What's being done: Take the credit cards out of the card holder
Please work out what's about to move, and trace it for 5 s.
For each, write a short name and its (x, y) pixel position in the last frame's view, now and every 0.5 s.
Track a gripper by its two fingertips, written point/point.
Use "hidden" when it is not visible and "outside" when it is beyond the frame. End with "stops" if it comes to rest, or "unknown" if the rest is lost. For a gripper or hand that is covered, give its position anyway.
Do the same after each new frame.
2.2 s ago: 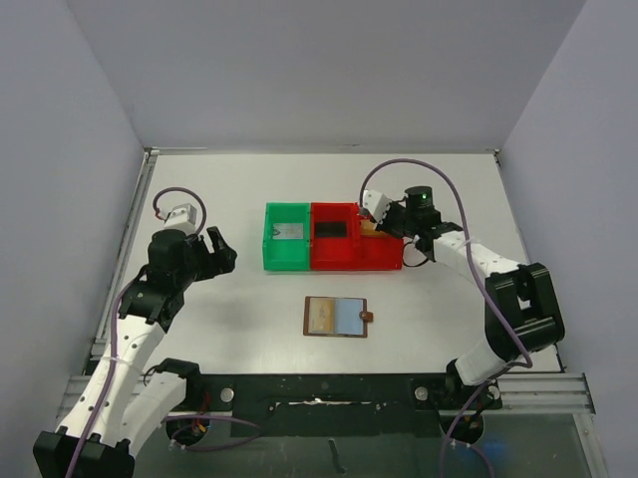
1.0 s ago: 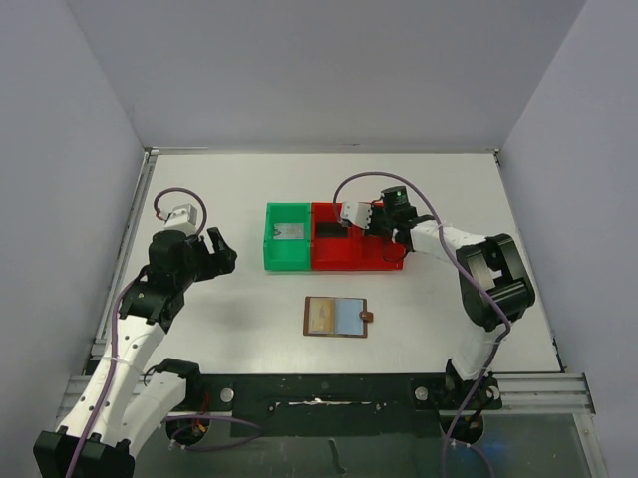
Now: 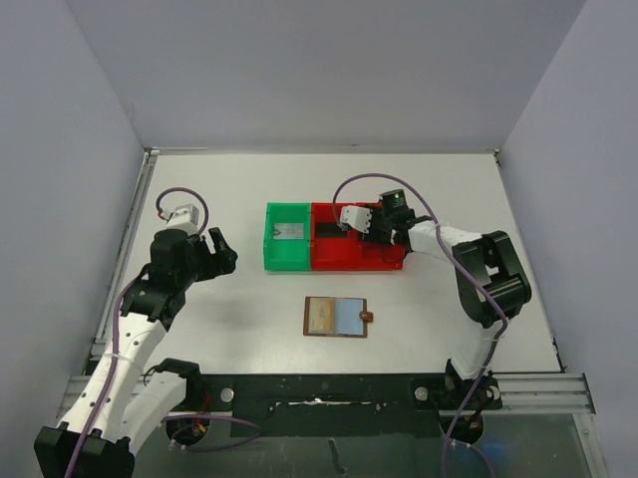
robot's left gripper: (210, 258)/(235, 253) (211, 258)/(236, 254) (211, 259)/(236, 254) (211, 258)/(236, 254) (212, 258)/(237, 253) (263, 287)/(280, 281) (274, 301)/(288, 297) (285, 306)/(296, 303) (292, 317)/(303, 315) (306, 319)/(313, 319) (310, 320)/(312, 320)
robot's right gripper: (376, 232)/(378, 220) (375, 234)/(379, 217) (374, 221)/(382, 201) (383, 185)/(419, 174) (365, 247)/(387, 257) (328, 279)/(349, 285) (332, 297)/(345, 301) (327, 310)/(336, 313) stops

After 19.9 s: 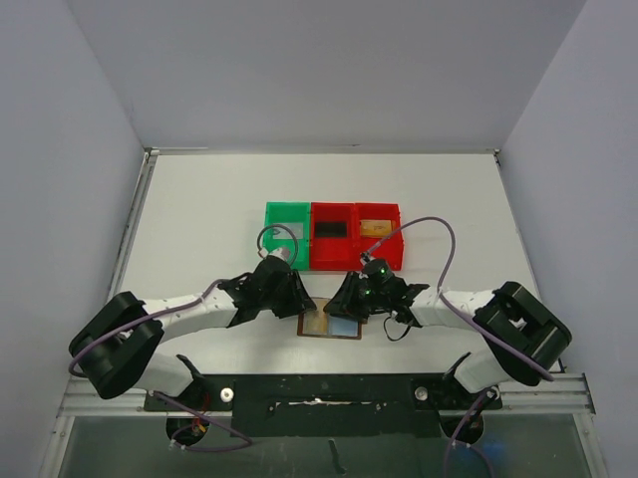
gold credit card: (316, 317) (317, 317) (319, 317) (325, 317) (333, 316) (334, 316) (336, 317) stops
robot's left gripper: (308, 309)/(315, 307) (311, 312)/(313, 312) (311, 312)/(312, 312) (313, 314)/(314, 313) (313, 314)/(318, 313) (330, 308)/(336, 307) (335, 323)/(335, 323) (337, 324)/(337, 324) (330, 322)/(332, 322) stops
robot's right gripper: (324, 310)/(329, 313) (323, 313)/(327, 316) (328, 315)/(328, 315) (335, 314)/(335, 314) (344, 314)/(344, 314) (344, 314)/(344, 314) (346, 316)/(346, 316) (341, 314)/(347, 317) (345, 316)/(345, 316) (348, 315)/(349, 315) (341, 316)/(343, 317)

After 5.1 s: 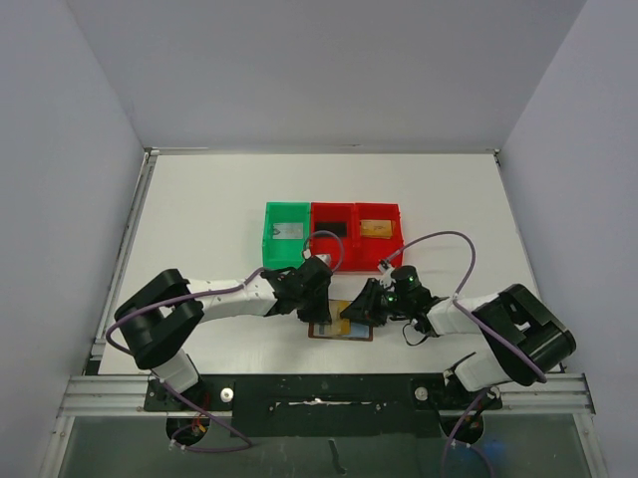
gold credit card: (339, 318) (342, 316) (358, 300) (370, 271) (384, 242) (388, 217) hidden hidden hidden hidden hidden
robot's left gripper: (331, 321)/(331, 321) (332, 322)/(332, 322) (326, 317)/(331, 317) (290, 284)/(309, 281) (231, 279)/(256, 273) (218, 269)/(244, 264) (211, 266)/(238, 260) stops
robot's right gripper: (341, 316)/(343, 317) (345, 313)/(345, 313) (358, 297)/(358, 297) (369, 273)/(369, 273) (391, 242)/(391, 242) (414, 213)/(414, 213) (384, 227)/(384, 227) (379, 227)/(379, 227) (376, 226)/(376, 224) (375, 233)/(378, 217) (373, 227)/(378, 209)

